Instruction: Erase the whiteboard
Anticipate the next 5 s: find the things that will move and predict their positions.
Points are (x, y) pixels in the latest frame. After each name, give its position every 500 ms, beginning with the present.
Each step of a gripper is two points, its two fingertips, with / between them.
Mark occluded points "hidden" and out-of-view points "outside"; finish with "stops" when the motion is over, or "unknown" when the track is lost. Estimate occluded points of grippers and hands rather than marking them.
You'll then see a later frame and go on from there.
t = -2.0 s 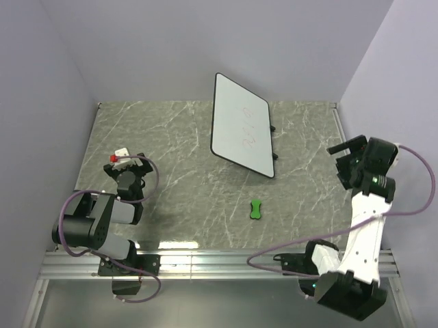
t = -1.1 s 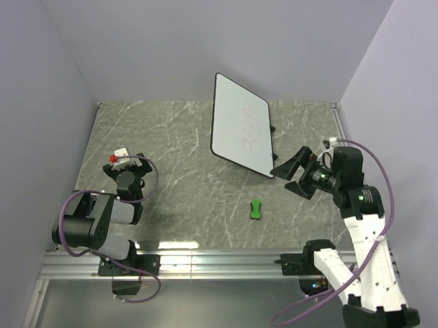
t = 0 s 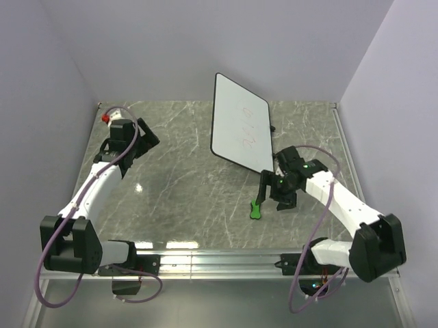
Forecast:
whiteboard: (242, 126) (242, 126) (242, 126) (242, 126) (242, 126) (242, 126) (242, 126) (242, 133) (241, 134) (239, 135) (237, 135)
green and black eraser: (256, 209) (256, 209) (257, 210) (261, 211) (264, 200) (272, 201) (275, 180) (241, 127) (246, 113) (256, 127) (244, 121)
robot's left gripper: (137, 150)/(156, 137) (136, 161)/(155, 148) (136, 170)/(155, 157) (136, 172)/(156, 159) (149, 149)/(167, 138) (201, 108)/(216, 101) (222, 117)/(226, 115) (222, 124)/(223, 124) (221, 125)/(221, 125) stops
robot's right gripper: (257, 203)/(277, 208) (250, 208)/(269, 210) (249, 210)/(260, 210) (253, 211)/(259, 211) (262, 199)/(268, 199) (270, 200)/(276, 200) (275, 185)/(280, 186) (240, 124)/(244, 126) (240, 109)/(244, 112) (258, 132)/(262, 135) (236, 117)/(240, 119)

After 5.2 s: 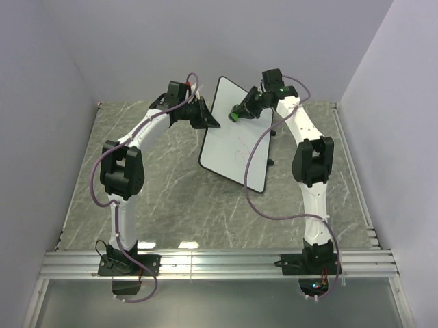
green and black eraser: (236, 113) (251, 122) (244, 120) (252, 120) (253, 123) (247, 129) (237, 148) (242, 153) (248, 152) (250, 146) (255, 164)
robot's right gripper: (234, 113)/(237, 116) (253, 130)/(256, 134) (238, 116)/(241, 119) (252, 127)/(255, 130) (250, 125)/(252, 128) (248, 117)/(250, 121) (235, 148)/(238, 151) (244, 172)/(248, 175) (247, 157)/(250, 160) (243, 137)/(247, 140) (256, 169)/(259, 172)

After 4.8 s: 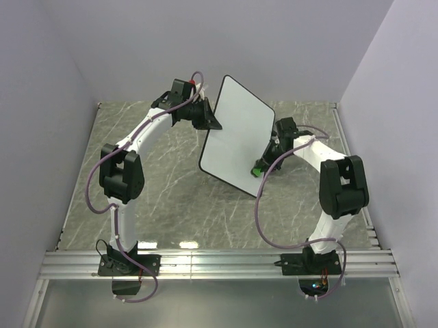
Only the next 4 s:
green and black eraser: (259, 168) (248, 156) (227, 140) (251, 175) (272, 170) (290, 186) (301, 197) stops
robot's left gripper: (220, 129)/(221, 129) (221, 128)/(221, 128) (220, 129)/(221, 129) (221, 128)/(222, 128) (223, 128)/(223, 128) (226, 127)/(226, 126) (229, 120)/(231, 119) (225, 126)/(237, 120) (205, 111)/(221, 103)
robot's right gripper: (255, 168)/(259, 171) (245, 156)/(249, 158) (224, 140)/(228, 143) (249, 176)/(253, 178) (271, 171)/(275, 172) (287, 184)/(307, 196) (287, 182)/(307, 195) (285, 189)/(305, 202) (284, 189)/(305, 201)

